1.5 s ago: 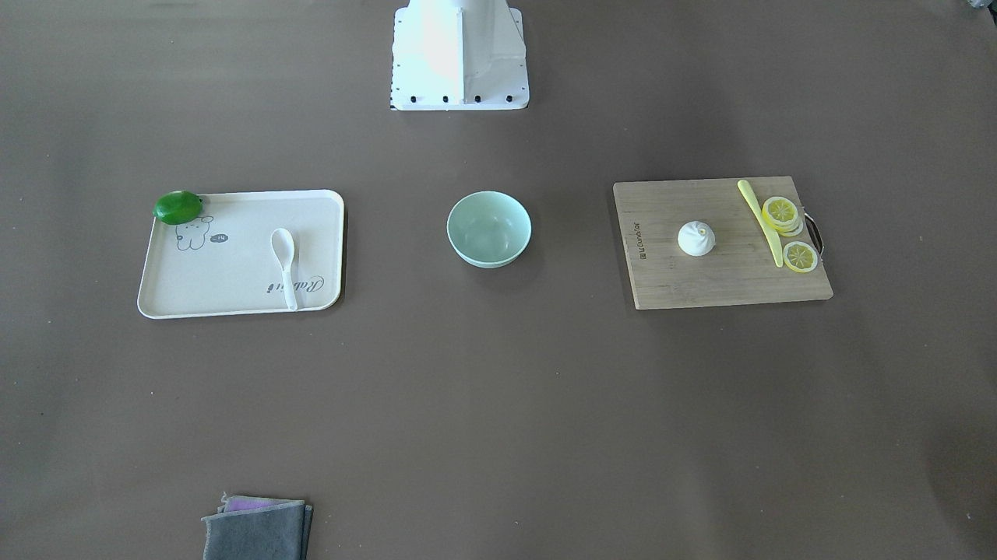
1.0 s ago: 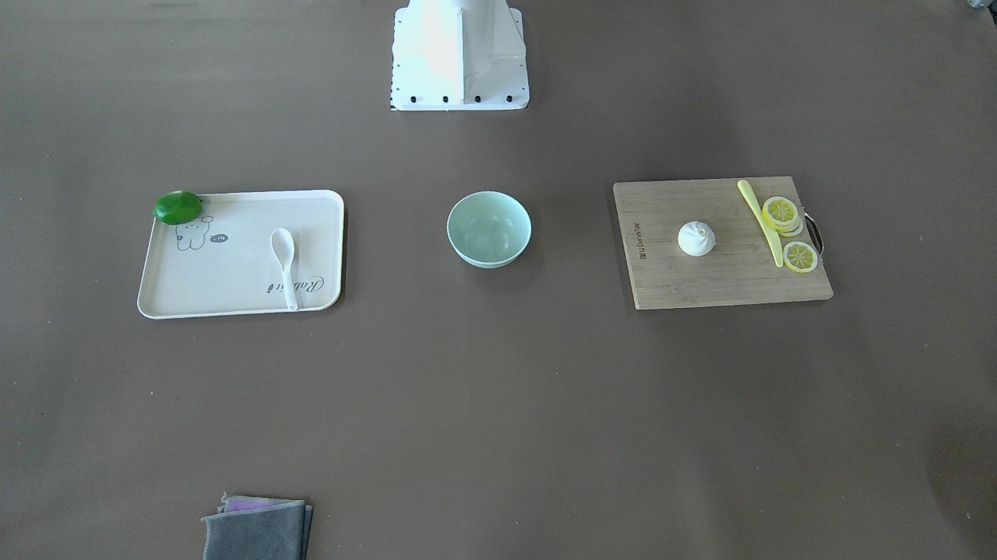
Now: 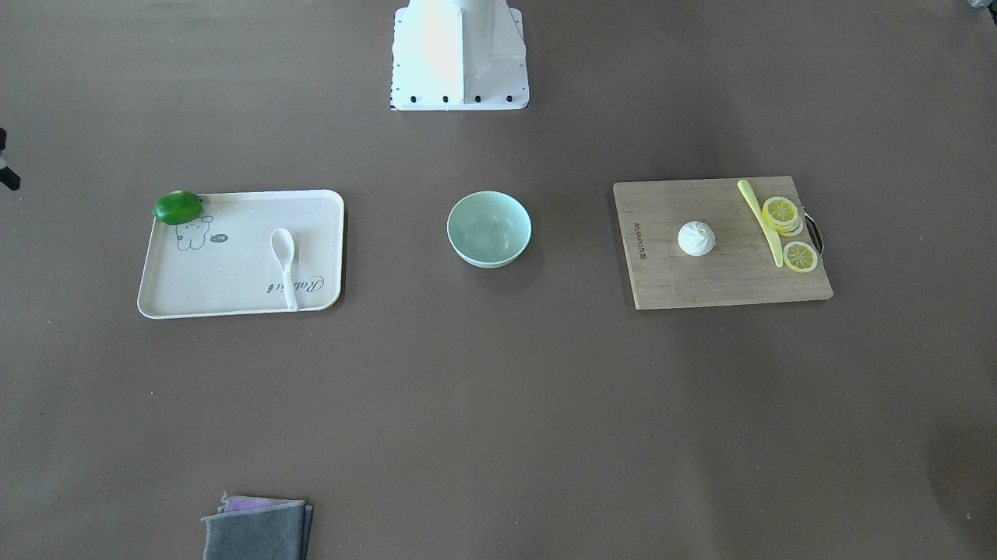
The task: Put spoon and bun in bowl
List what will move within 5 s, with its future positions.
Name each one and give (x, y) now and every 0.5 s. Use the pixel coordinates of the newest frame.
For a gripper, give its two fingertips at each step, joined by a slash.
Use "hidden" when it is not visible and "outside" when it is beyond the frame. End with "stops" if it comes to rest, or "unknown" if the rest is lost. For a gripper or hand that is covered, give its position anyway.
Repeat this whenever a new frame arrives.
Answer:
white ceramic spoon: (285, 264) (285, 264) (285, 264) (285, 264) (286, 265) (294, 266) (366, 249) (437, 232) (469, 230) (474, 237) (479, 245)
robot's left gripper: outside outside/(993, 176) outside/(994, 177) outside/(994, 177) outside/(994, 178) outside/(994, 179) outside/(993, 180) outside/(992, 179) outside/(992, 179) outside/(948, 178) (874, 216)/(824, 193)
robot's right gripper: (17, 187)/outside (204, 225)/(134, 249) (291, 244)/(232, 262) (312, 270)/(261, 288) (299, 282)/(267, 292) (291, 289)/(280, 292) (358, 281)/(354, 281) (443, 245)/(439, 245) (466, 244)/(451, 242) (482, 244)/(425, 240) (374, 289)/(301, 295)

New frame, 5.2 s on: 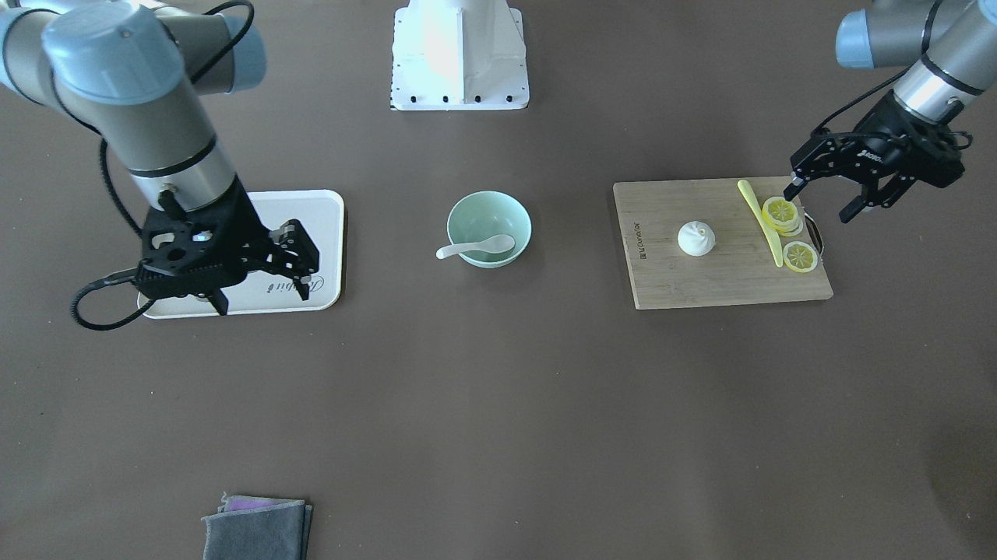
white steamed bun: (696, 238) (696, 238) (696, 238) (696, 238) (696, 238) (696, 238) (696, 238) (654, 232) (593, 224) (548, 219) (519, 218)
robot's left gripper: (825, 225)/(774, 205) (717, 252)/(668, 236) (690, 263)/(651, 250) (704, 266)/(669, 254) (721, 268)/(682, 253) (712, 265)/(674, 250) (707, 260)/(670, 245) (690, 254)/(676, 248) (624, 246)/(614, 241) (513, 231)/(506, 228) (513, 245)/(476, 229)
robot's right gripper: (291, 296)/(212, 312) (83, 287)/outside (22, 285)/outside (18, 285)/outside (15, 285)/outside (13, 286)/outside (13, 287)/outside (14, 287)/outside outside outside outside

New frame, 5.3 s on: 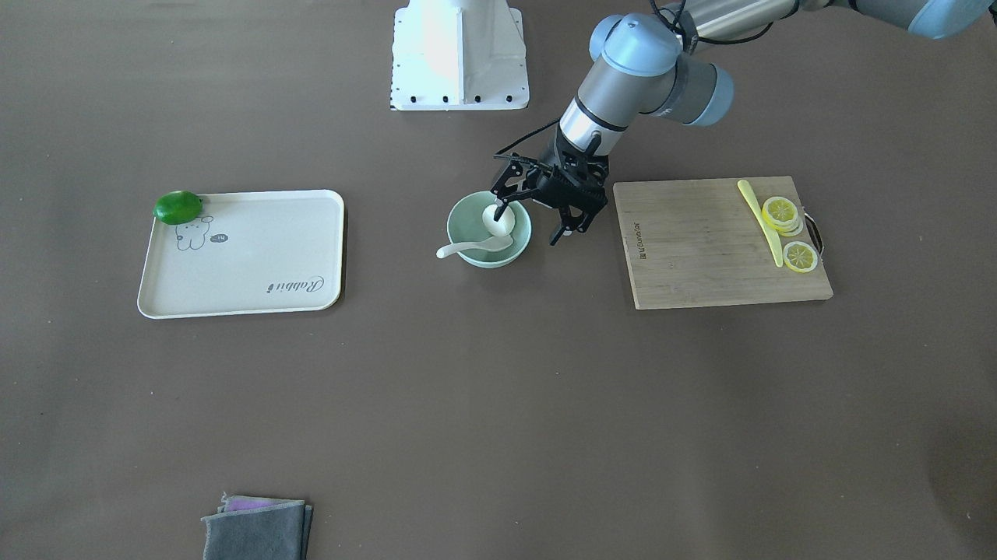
robot's left gripper: (546, 251)/(495, 228) (703, 261)/(645, 232) (949, 252)/(880, 221) outside outside outside stops

